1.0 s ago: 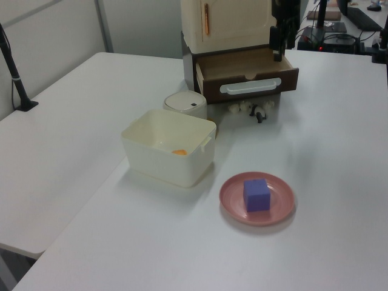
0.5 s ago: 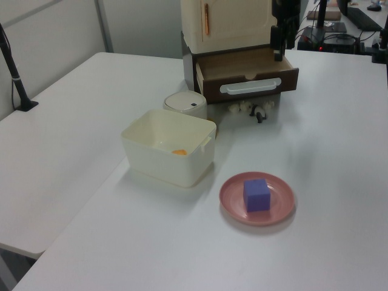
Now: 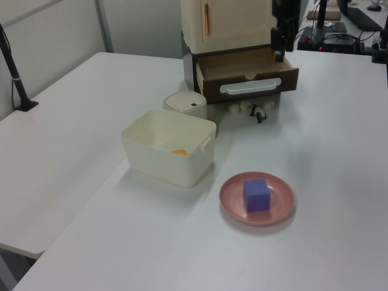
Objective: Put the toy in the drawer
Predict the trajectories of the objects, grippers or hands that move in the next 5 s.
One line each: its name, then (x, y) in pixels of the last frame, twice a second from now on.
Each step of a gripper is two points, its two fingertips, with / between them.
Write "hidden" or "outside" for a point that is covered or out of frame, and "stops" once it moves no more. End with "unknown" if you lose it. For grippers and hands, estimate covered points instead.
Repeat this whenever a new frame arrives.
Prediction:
black and white panda toy: (258, 113) (258, 113) (258, 113) (258, 113) (258, 113) (258, 113) (258, 113) (258, 113) (257, 115) (253, 122) (245, 120)
gripper: (289, 51)/(279, 61) (285, 58)/(283, 60) (285, 67)/(280, 71) (286, 91)/(279, 101) (287, 103)/(276, 115) (285, 105)/(269, 117) (284, 114)/(266, 123) (277, 109)/(257, 116) (263, 113)/(251, 119) (255, 125)/(252, 127) (244, 125)/(243, 125)

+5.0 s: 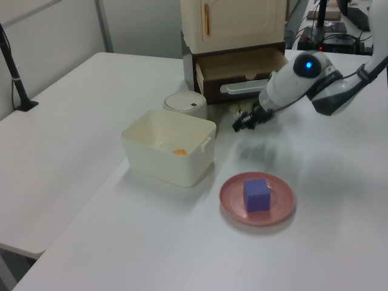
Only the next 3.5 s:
black and white panda toy: (245, 121) (241, 116) (244, 114) (245, 73) (254, 72) (258, 74) stops
gripper: (246, 128)/(244, 129) (241, 123)/(239, 123) (247, 125)/(246, 125) (249, 85)/(248, 86) (264, 61)/(261, 63) (270, 63)/(252, 71) (278, 62)/(261, 72) (289, 50)/(279, 62)

